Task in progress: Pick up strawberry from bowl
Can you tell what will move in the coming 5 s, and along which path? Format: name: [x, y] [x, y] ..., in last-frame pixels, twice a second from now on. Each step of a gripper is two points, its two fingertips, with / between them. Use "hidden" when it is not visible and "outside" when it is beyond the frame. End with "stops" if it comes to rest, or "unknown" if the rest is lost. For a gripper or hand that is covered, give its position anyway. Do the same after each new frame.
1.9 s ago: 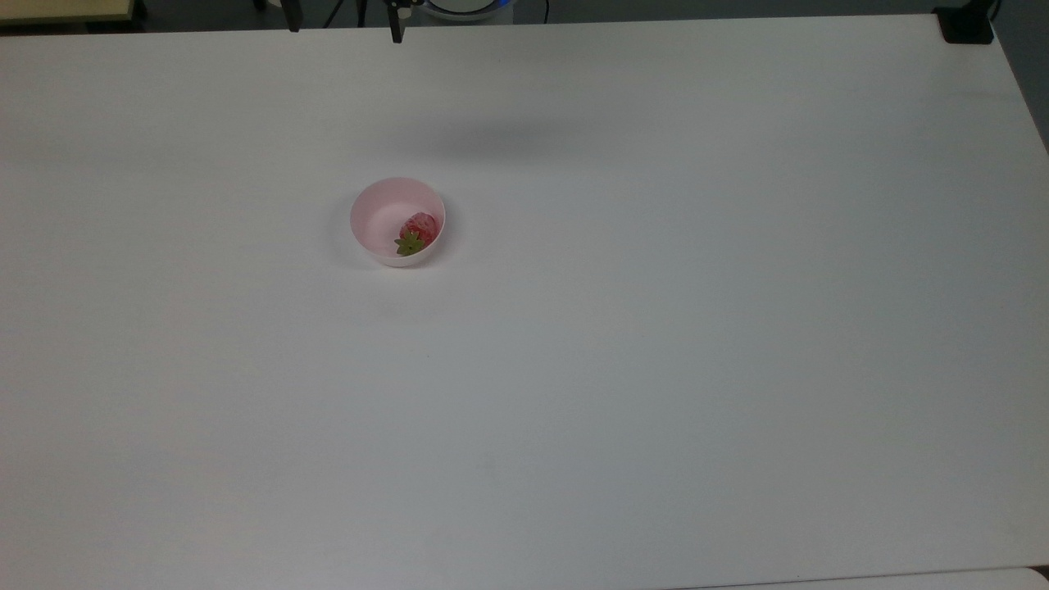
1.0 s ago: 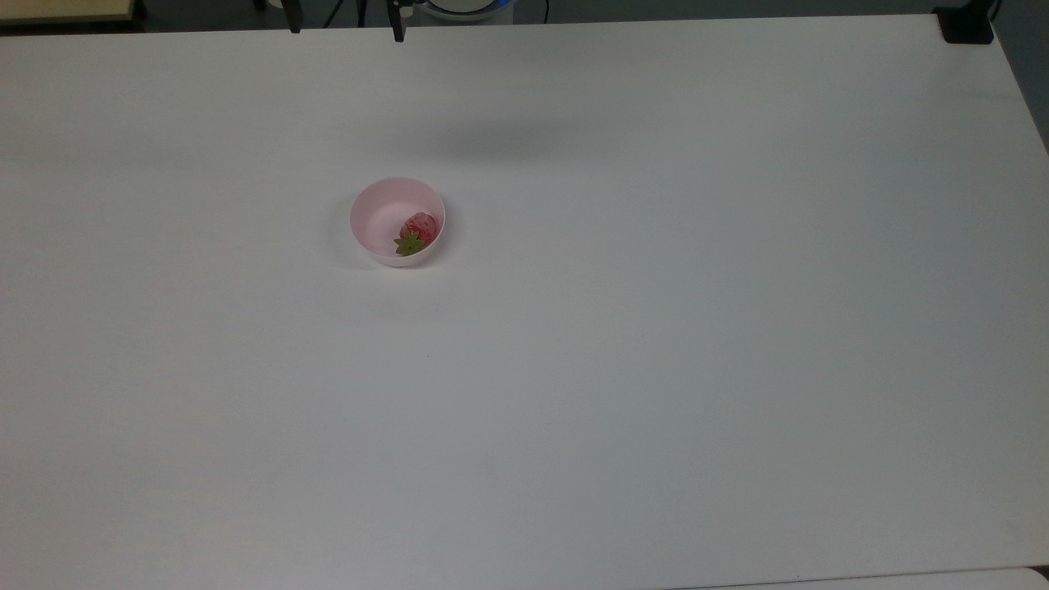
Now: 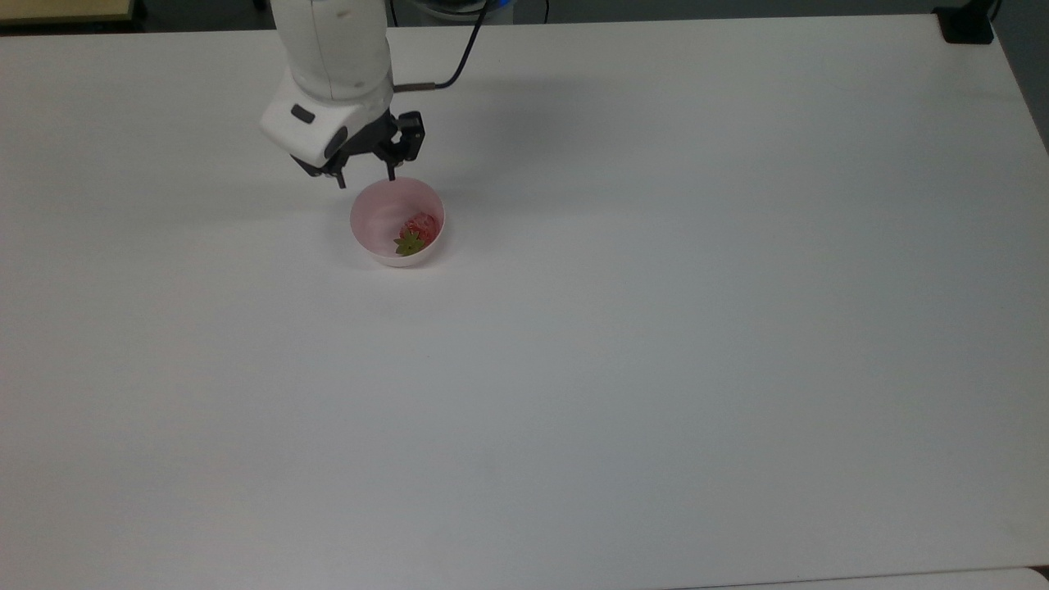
red strawberry: [418, 233] [418, 233] [412, 235] [407, 236] [406, 237] [405, 238] [404, 238] [402, 239] [395, 243] [394, 252] [394, 256]
gripper: [342, 187]/[391, 178] [363, 223]/[406, 215] [380, 235]/[431, 225] [389, 244]/[425, 237] [389, 244]/[421, 238] [382, 231]/[418, 224] [372, 232]/[413, 225] [373, 235]/[414, 231] [382, 241]/[412, 239] [389, 242]/[403, 241] [370, 244]/[414, 241]

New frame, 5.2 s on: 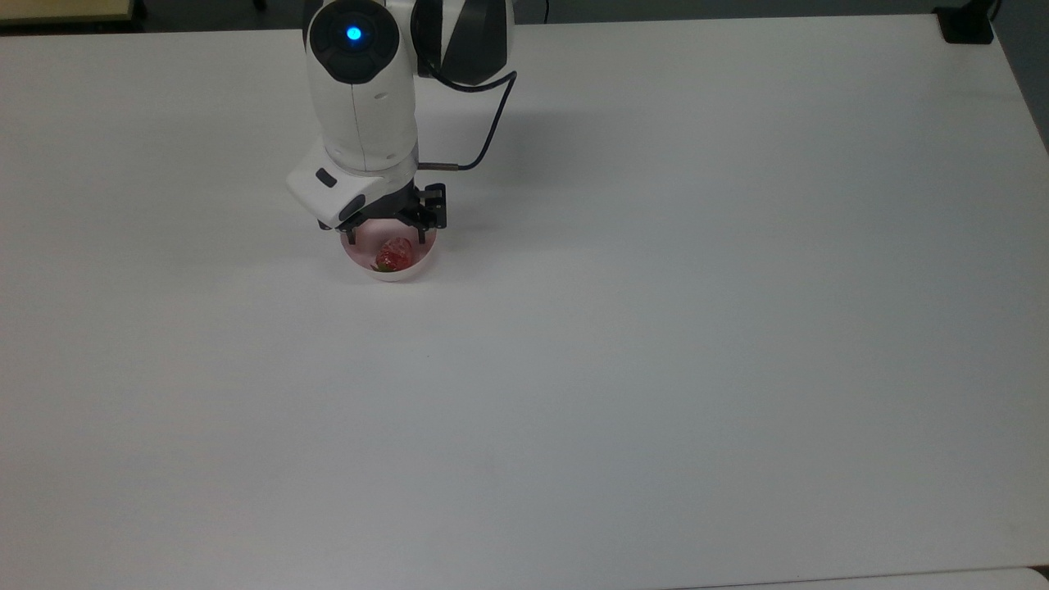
red strawberry: [393, 256] [389, 256] [382, 256] [380, 257] [368, 254] [350, 249] [264, 238] [232, 270] [221, 270] stops
gripper: [357, 245]/[420, 243] [357, 256]/[413, 258] [367, 258]/[404, 260] [370, 259]/[400, 260] [370, 253]/[400, 255] [344, 244]/[376, 246] [257, 235]/[289, 236] [226, 269]/[256, 270] [190, 264]/[261, 269] [214, 196]/[293, 212] [313, 56]/[397, 77]

